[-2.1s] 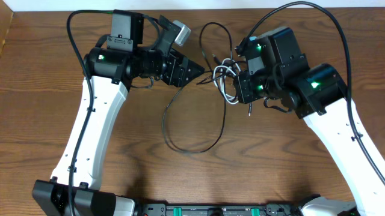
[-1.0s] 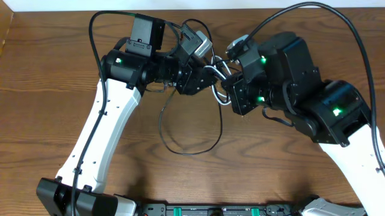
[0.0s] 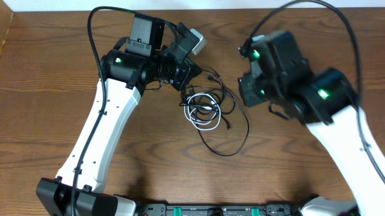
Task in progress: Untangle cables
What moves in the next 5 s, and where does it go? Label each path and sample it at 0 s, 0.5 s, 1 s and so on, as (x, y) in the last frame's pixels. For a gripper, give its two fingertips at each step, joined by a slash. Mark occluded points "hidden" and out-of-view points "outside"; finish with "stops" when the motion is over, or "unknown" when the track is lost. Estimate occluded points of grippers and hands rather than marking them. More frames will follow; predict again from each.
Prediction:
black cable: (215, 108) (215, 107) (215, 107) (215, 108) (215, 108) (211, 104) (211, 99) stops
robot's left gripper: (198, 67)/(201, 70) (193, 64)/(198, 69) (173, 57)/(179, 61) (173, 56)/(179, 60) (173, 56)/(180, 60) (173, 57)/(180, 61) (174, 57)/(181, 62) (176, 56)/(187, 64) stops
robot's right gripper: (241, 83)/(249, 81) (219, 98)/(235, 94) (209, 112)/(224, 108) (206, 117)/(222, 113) (210, 122)/(225, 118) (215, 118)/(215, 118) (228, 81)/(228, 81) (225, 83)/(237, 81) (209, 88)/(227, 85) (205, 96)/(220, 95) (211, 96)/(211, 96)

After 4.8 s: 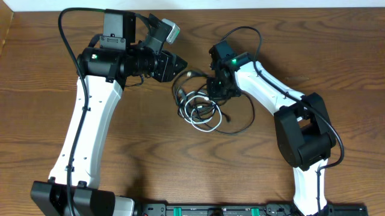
black cable: (209, 100) (208, 98) (214, 97) (222, 96) (228, 91) (232, 86) (236, 99) (239, 101) (245, 105) (253, 117) (250, 127)
white cable: (201, 111) (206, 112) (220, 109) (237, 105) (242, 101) (243, 100) (247, 112) (240, 118) (243, 119) (253, 125) (253, 130)
robot's left gripper: (174, 56)/(186, 64) (174, 56)/(186, 64) (176, 56)/(190, 66) (197, 65)/(210, 77) (199, 66)/(212, 78) (214, 77)/(224, 88) (232, 85)/(241, 98) (232, 85)/(241, 98) (228, 89)/(237, 102) (227, 88)/(236, 102) (217, 81)/(227, 94)
robot's right gripper: (215, 97)/(215, 97) (207, 86)/(207, 86) (216, 66)/(216, 66) (217, 65)/(217, 65) (229, 55)/(229, 55) (234, 51)/(234, 51) (232, 53)/(232, 53) (247, 52)/(247, 52) (281, 46)/(281, 46) (312, 54)/(327, 58) (282, 76)/(314, 81)

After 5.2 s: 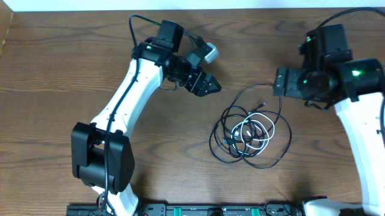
black cable: (248, 131) (248, 131) (248, 131) (247, 131) (238, 127) (229, 111) (234, 88) (242, 86) (236, 90) (233, 91) (233, 93)
white cable: (253, 132) (252, 132) (252, 132) (250, 132) (240, 129) (233, 112) (240, 85) (246, 82) (238, 82) (232, 83) (233, 86)
robot's left gripper: (209, 77)/(220, 88) (208, 77)/(219, 87) (208, 76)/(219, 87) (208, 77)/(219, 87) (208, 77)/(219, 87) (208, 77)/(219, 88) (208, 77)/(219, 88) (209, 77)/(220, 88) (216, 78)/(225, 89) (220, 72)/(228, 85) (221, 70)/(230, 83)
robot's right gripper: (274, 85)/(307, 90) (256, 114)/(286, 115) (251, 129)/(278, 130) (247, 140)/(273, 140) (251, 129)/(251, 129) (241, 105)/(241, 105) (242, 82)/(242, 82) (248, 73)/(248, 73) (241, 71)/(241, 71) (230, 73)/(230, 73) (236, 72)/(236, 72)

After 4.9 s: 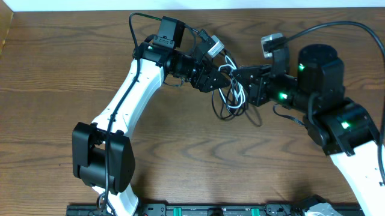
black cable: (232, 91) (236, 98) (240, 106) (244, 113) (244, 113) (244, 113) (242, 114) (239, 104) (237, 86) (237, 89) (233, 90)
white cable: (232, 84) (240, 94) (249, 104) (257, 114) (257, 114) (257, 115) (255, 116) (253, 102) (250, 79) (250, 79) (245, 78)
robot's right gripper: (234, 72)/(234, 72) (238, 73)/(238, 73) (248, 90)/(269, 90) (240, 105)/(256, 105) (240, 112)/(258, 112) (240, 119)/(261, 118) (245, 124)/(249, 123) (234, 114)/(234, 114) (247, 90)/(247, 90) (247, 85)/(247, 85) (240, 82)/(240, 82)

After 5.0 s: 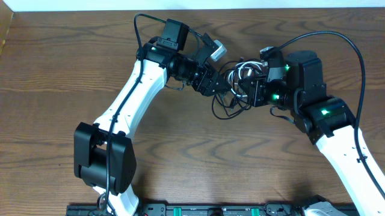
black cable: (233, 90) (231, 89) (230, 88) (224, 89) (177, 80) (160, 76) (181, 83) (203, 91) (207, 95) (208, 99) (209, 102)
white cable: (245, 78) (243, 74) (243, 73) (238, 77) (195, 68) (180, 64) (202, 79) (226, 96) (226, 96) (221, 67) (215, 86)
robot's left gripper: (221, 75)/(231, 88) (221, 73)/(231, 87) (227, 75)/(236, 88) (223, 77)/(224, 77) (154, 56)/(155, 57) (152, 54)/(153, 55) (196, 58)/(198, 58) (213, 62)/(215, 64) stops
robot's right gripper: (240, 82)/(240, 82) (230, 79)/(230, 79) (230, 79)/(230, 79) (235, 81)/(235, 81) (269, 70)/(269, 70) (285, 81)/(285, 81) (248, 87)/(266, 86) (220, 90)/(235, 88) (215, 88)/(231, 85) (215, 83)/(232, 80) (210, 86)/(222, 83)

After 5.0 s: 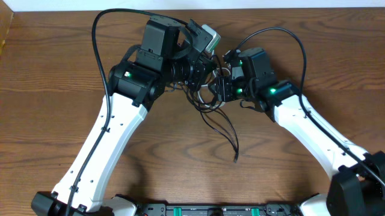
black cable: (209, 102) (228, 107) (248, 100) (242, 79) (237, 84) (231, 88) (229, 87) (229, 88) (226, 85) (189, 77) (131, 78)
white cable: (215, 86) (227, 80) (255, 81) (252, 72) (247, 78) (242, 84) (239, 89) (235, 91) (231, 89) (199, 69) (134, 59)
robot's left gripper: (214, 62)/(216, 64) (206, 58)/(208, 60) (195, 53)/(199, 56) (212, 62)/(217, 67) (223, 65)/(227, 70) (225, 65)/(229, 70) (224, 60)/(234, 72) (227, 61)/(237, 73) (232, 68)/(233, 69) (162, 43)/(163, 44) (120, 44)/(122, 44)
robot's right gripper: (210, 86)/(222, 83) (250, 94)/(250, 94) (265, 83)/(265, 83) (264, 71)/(264, 71) (252, 77)/(252, 77) (242, 79)/(242, 79) (246, 80)/(246, 80) (242, 81)/(242, 81) (241, 82)/(241, 82) (253, 78)/(253, 78) (279, 82)/(280, 82)

